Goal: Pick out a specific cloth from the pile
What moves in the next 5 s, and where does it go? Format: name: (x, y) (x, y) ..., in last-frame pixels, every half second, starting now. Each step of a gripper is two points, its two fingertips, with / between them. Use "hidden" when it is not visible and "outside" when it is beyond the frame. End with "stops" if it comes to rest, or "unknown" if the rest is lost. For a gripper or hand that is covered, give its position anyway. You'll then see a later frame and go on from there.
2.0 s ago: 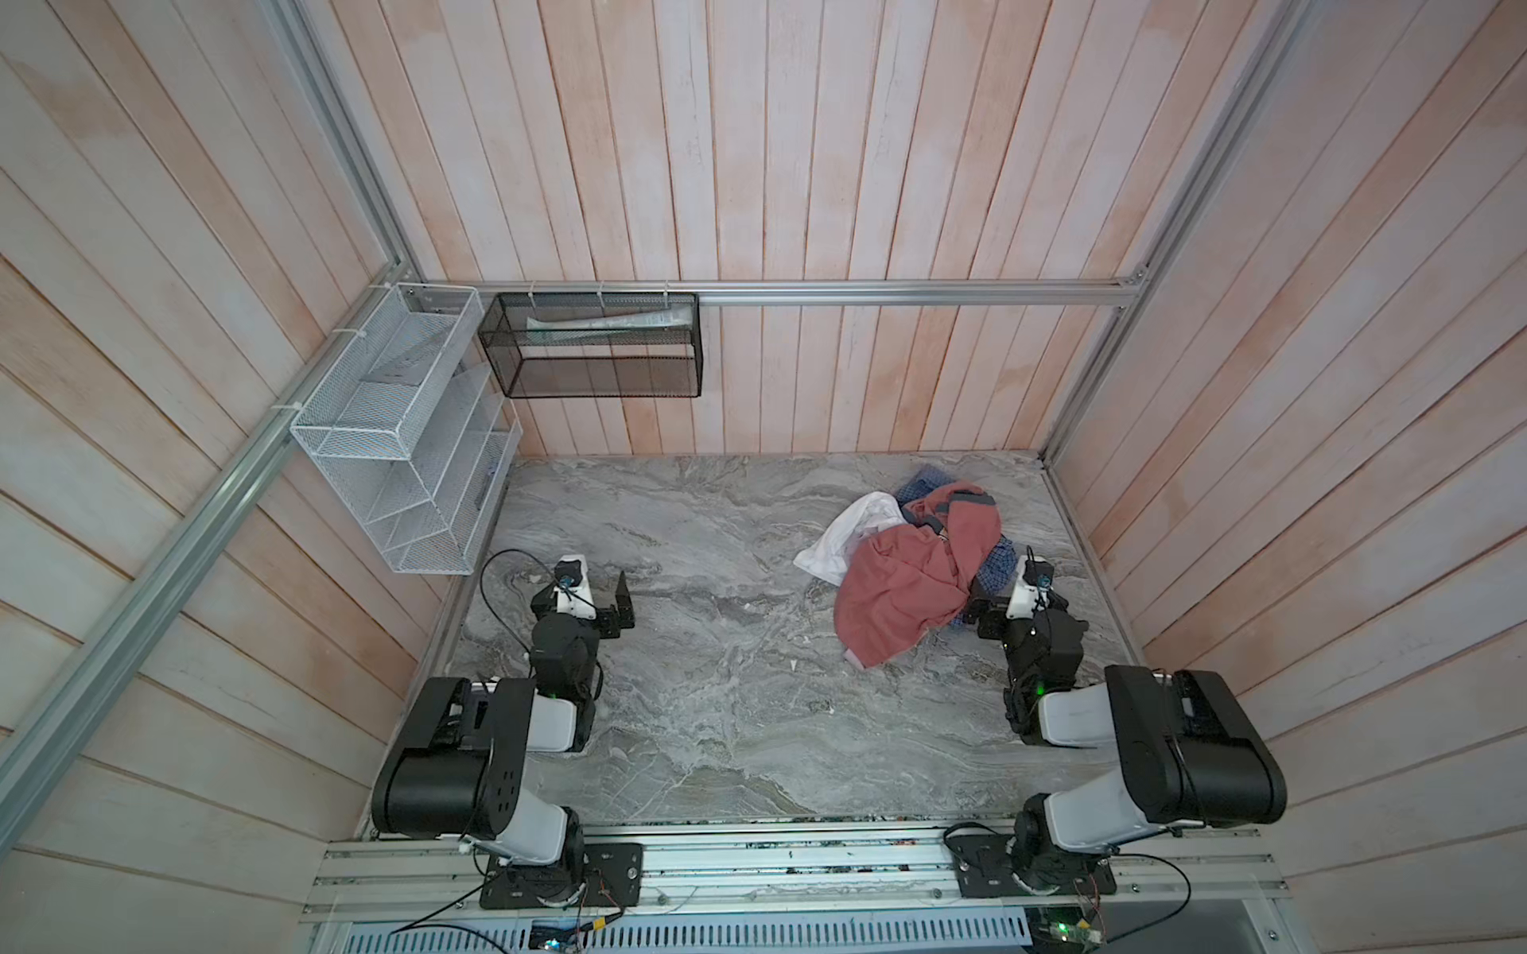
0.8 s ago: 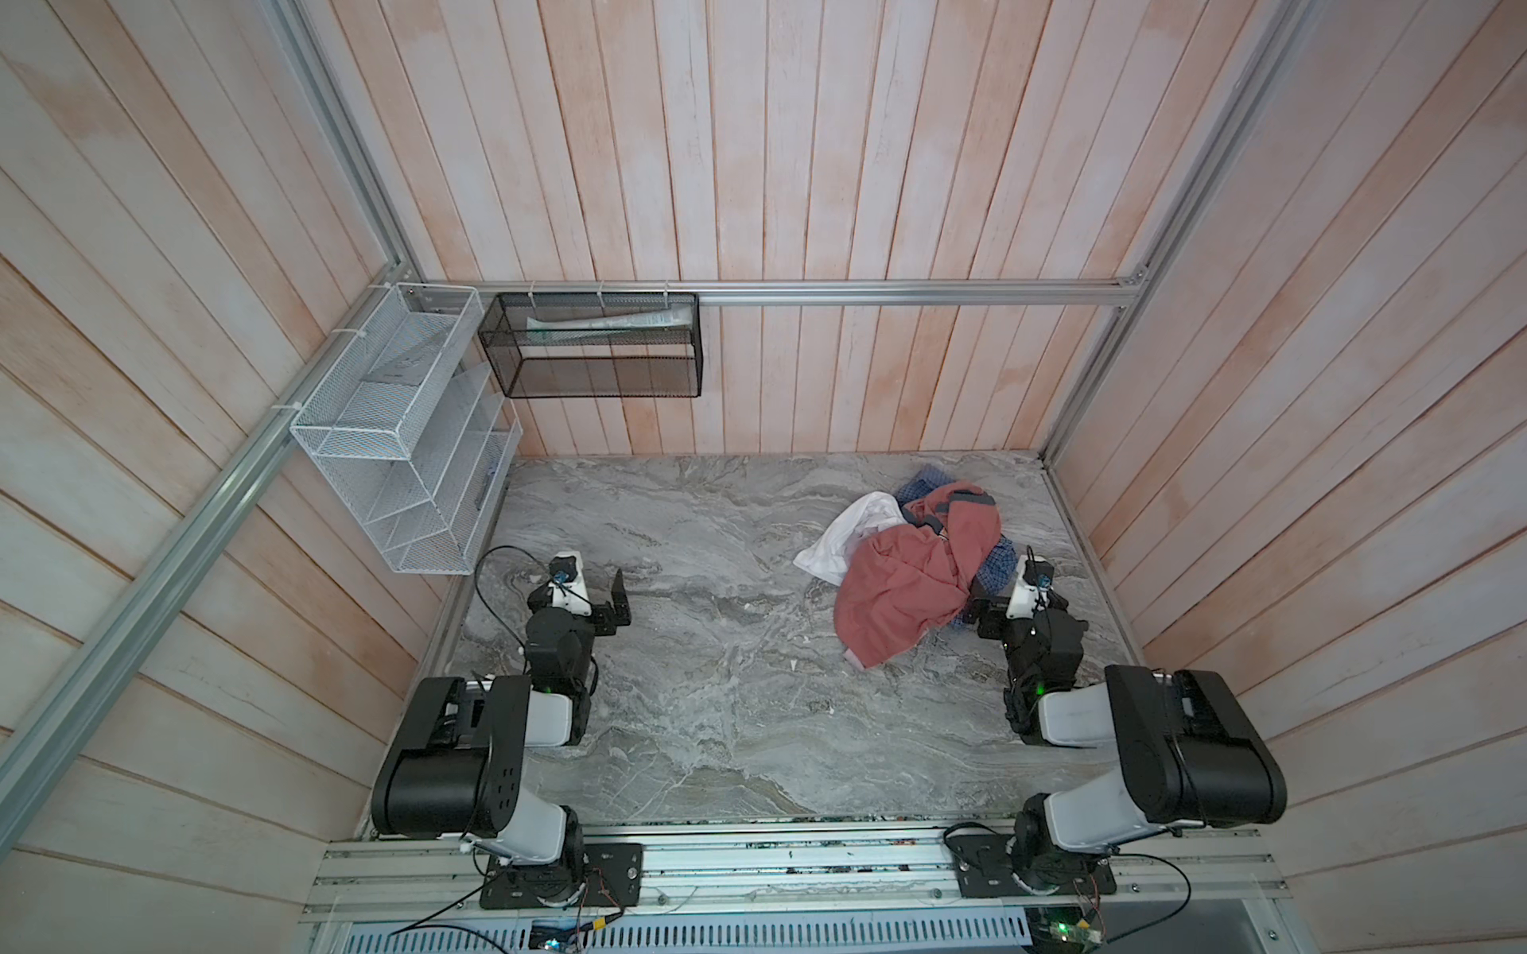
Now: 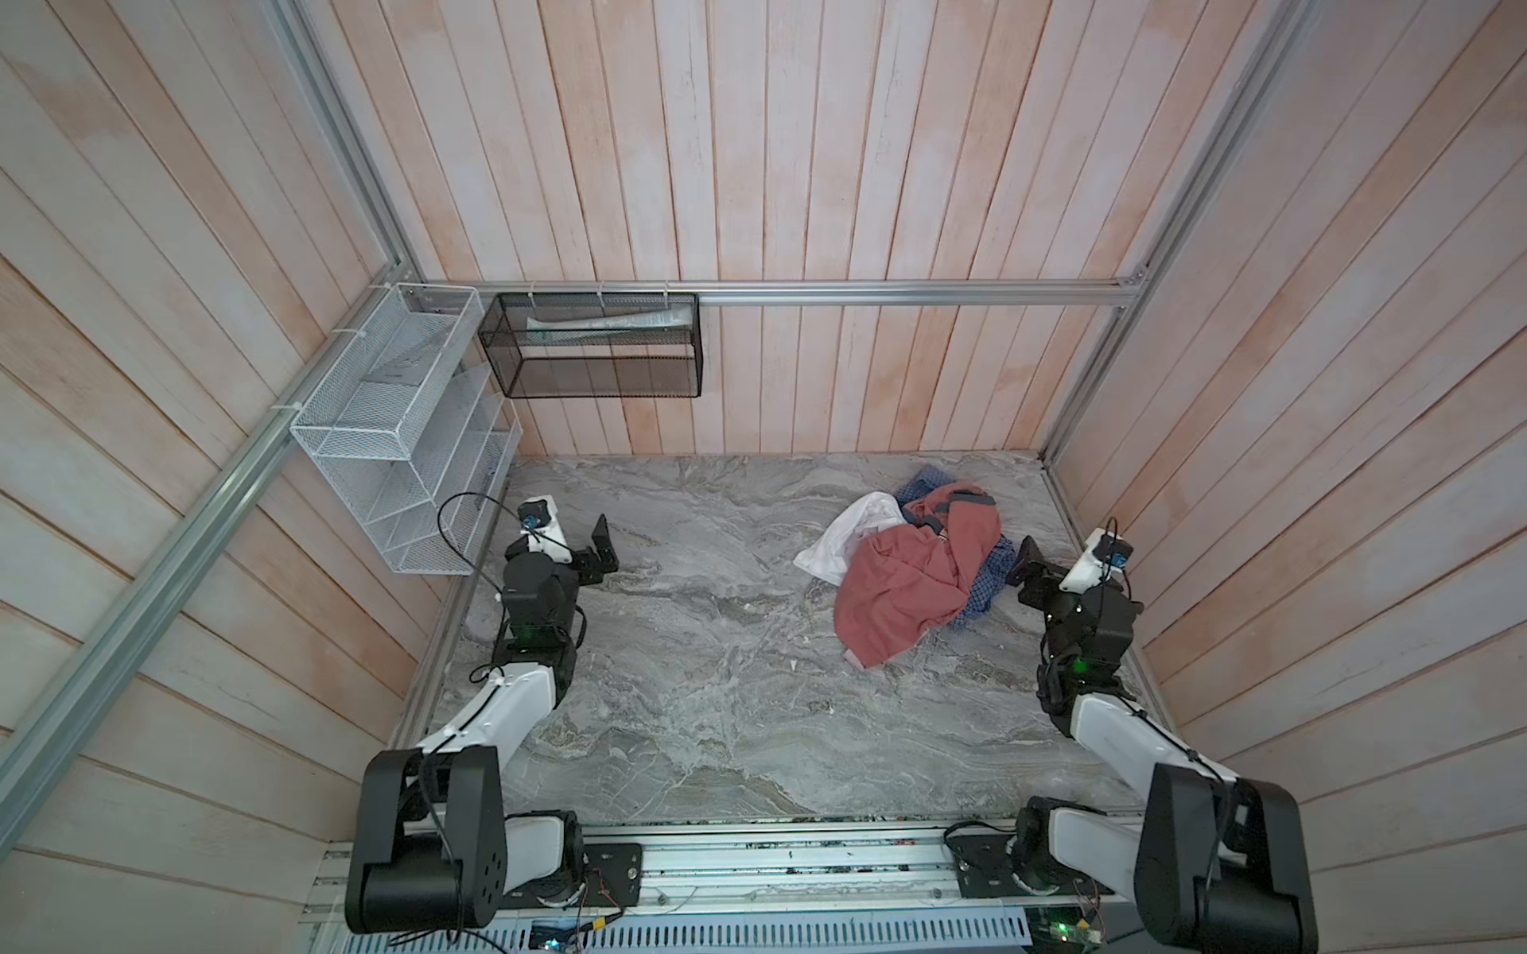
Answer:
blue checkered shirt: (959, 546) (959, 546) (959, 546) (959, 546) (959, 546) (959, 546) (959, 546) (959, 546) (962, 539) (973, 513) (992, 454)
red cloth: (914, 575) (914, 575) (914, 575) (914, 575) (914, 575) (914, 575) (914, 575) (914, 575) (904, 572) (892, 572) (864, 564)
left gripper: (527, 515)/(601, 513) (599, 537)/(663, 539) (612, 545)/(674, 550) (635, 555)/(691, 562) (661, 563)/(709, 572) (654, 563)/(702, 572) (654, 566)/(702, 577) (661, 570)/(706, 582) (671, 572)/(713, 584) (687, 565)/(728, 575) (717, 560)/(750, 571)
right gripper: (1026, 534)/(1083, 549) (1007, 568)/(1043, 572) (992, 593)/(1024, 591) (987, 580)/(1011, 575) (985, 582)/(1007, 577) (995, 546)/(1014, 539) (987, 558)/(1006, 549) (973, 596)/(985, 587) (985, 529)/(995, 522) (1000, 475)/(1007, 467) (1044, 331)/(1054, 322)

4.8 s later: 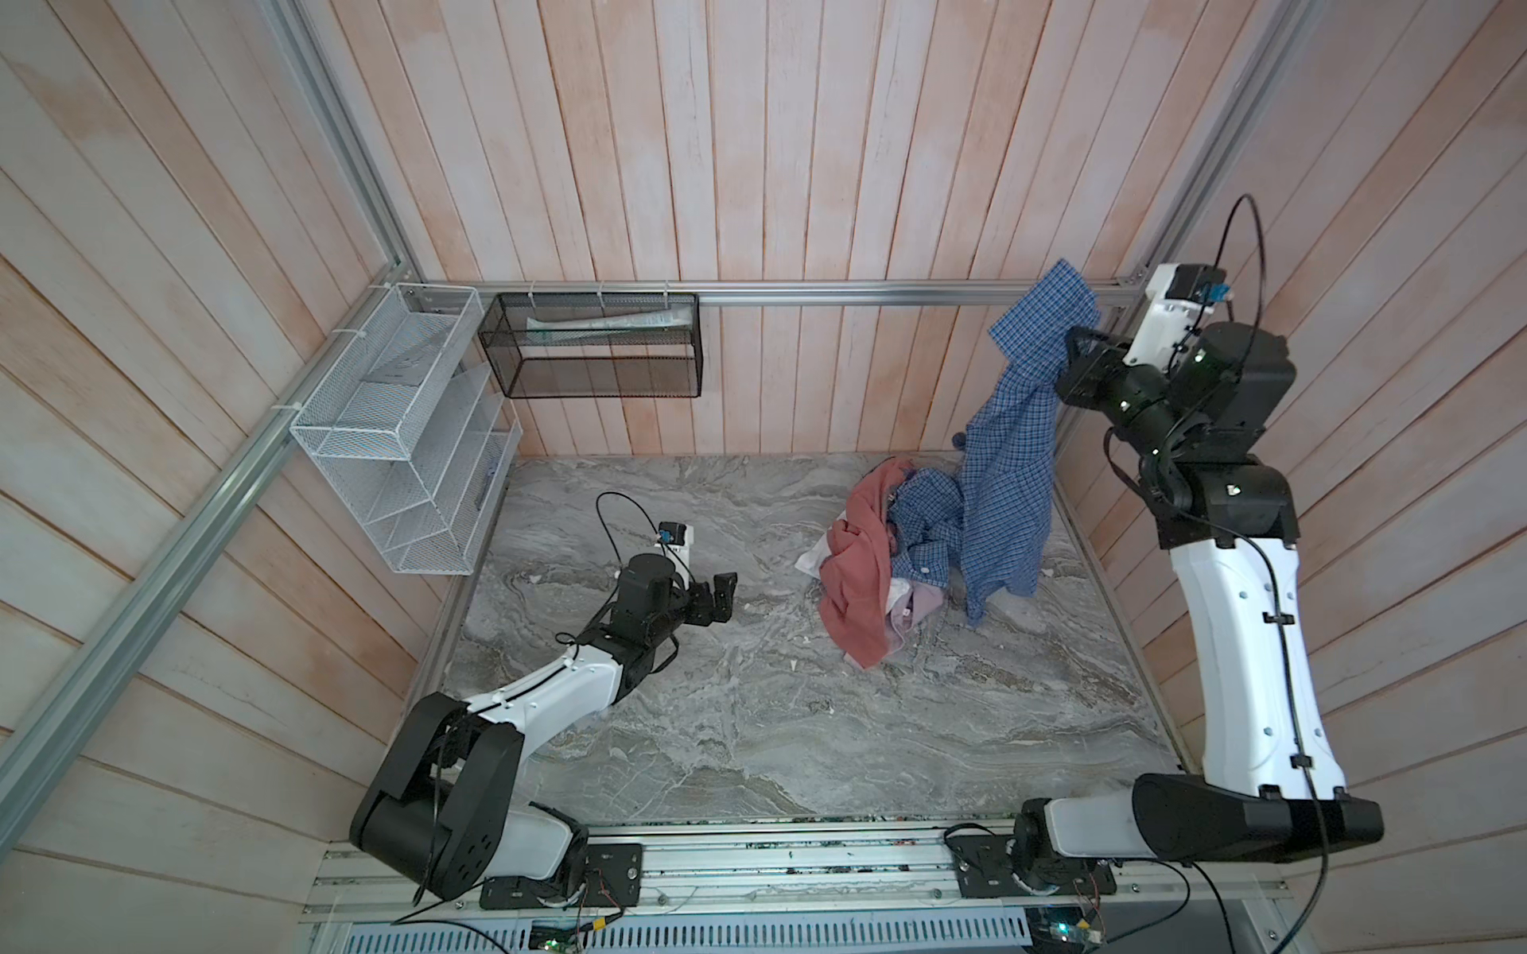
blue checkered shirt: (997, 460) (985, 444) (981, 518) (982, 581) (983, 579) (991, 570) (1033, 498) (1021, 388) (930, 423) (862, 465) (842, 450)
red cloth: (861, 563) (868, 566) (877, 570) (883, 572) (883, 572) (886, 573) stops
left gripper: (702, 560)/(737, 572) (739, 559)/(769, 569) (749, 558)/(778, 568) (734, 553)/(765, 562) (728, 548)/(759, 556) (730, 544)/(761, 553) (730, 542)/(761, 552) (732, 540)/(763, 550) (750, 538)/(785, 551) (775, 514)/(807, 531) (794, 482)/(816, 497)
right gripper: (1059, 348)/(1069, 339) (1022, 305)/(1031, 296) (996, 433)/(1006, 424) (975, 569)/(991, 558) (964, 591)/(985, 575) (978, 580)/(988, 573) (1045, 447)/(1056, 438) (1057, 333)/(1069, 324) (957, 379)/(968, 371) (873, 430)/(882, 423) (850, 429)/(860, 422)

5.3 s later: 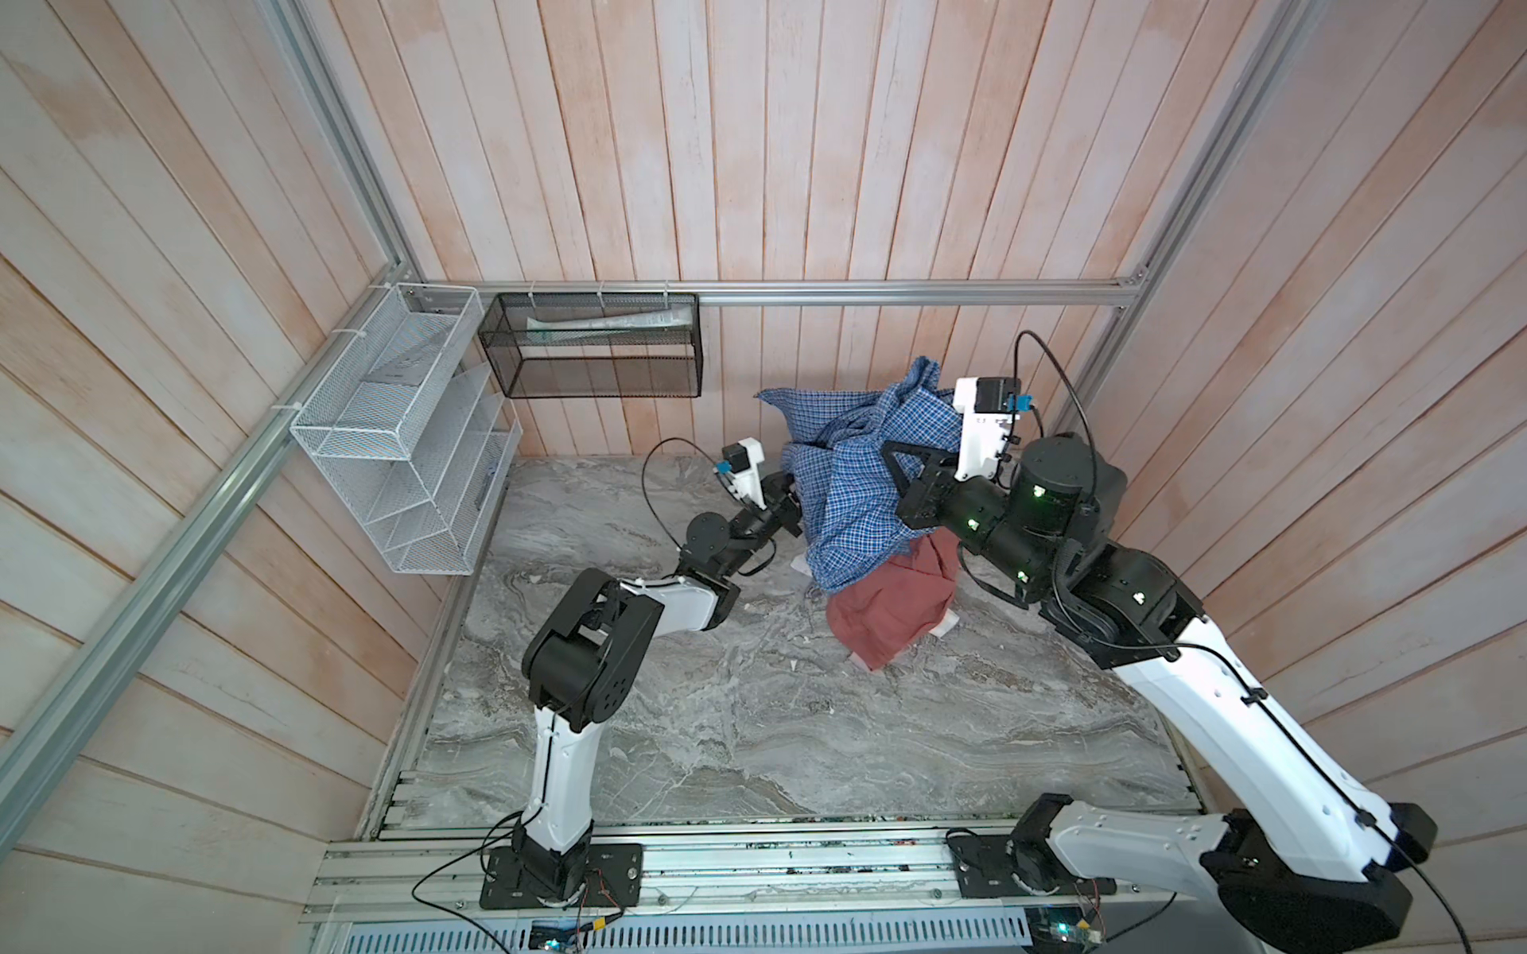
blue checkered shirt: (864, 467) (782, 507) (701, 526) (677, 581) (677, 606) stops
left gripper: (794, 475)/(809, 487) (702, 483)/(714, 493) (641, 502)/(653, 511) (641, 551)/(655, 559) (656, 589)/(671, 596) (660, 587)/(684, 597) (642, 591)/(671, 609) (622, 598)/(655, 620) (585, 597)/(630, 619) (546, 580)/(616, 595) (539, 575)/(618, 580)
right gripper: (880, 451)/(890, 444) (830, 470)/(839, 465) (726, 474)/(736, 469) (696, 543)/(704, 537) (684, 565)/(693, 554) (702, 563)/(706, 534) (761, 554)/(754, 519) (848, 573)/(849, 551) (892, 549)/(931, 557) (949, 558)/(1001, 561) (971, 575)/(1040, 575)

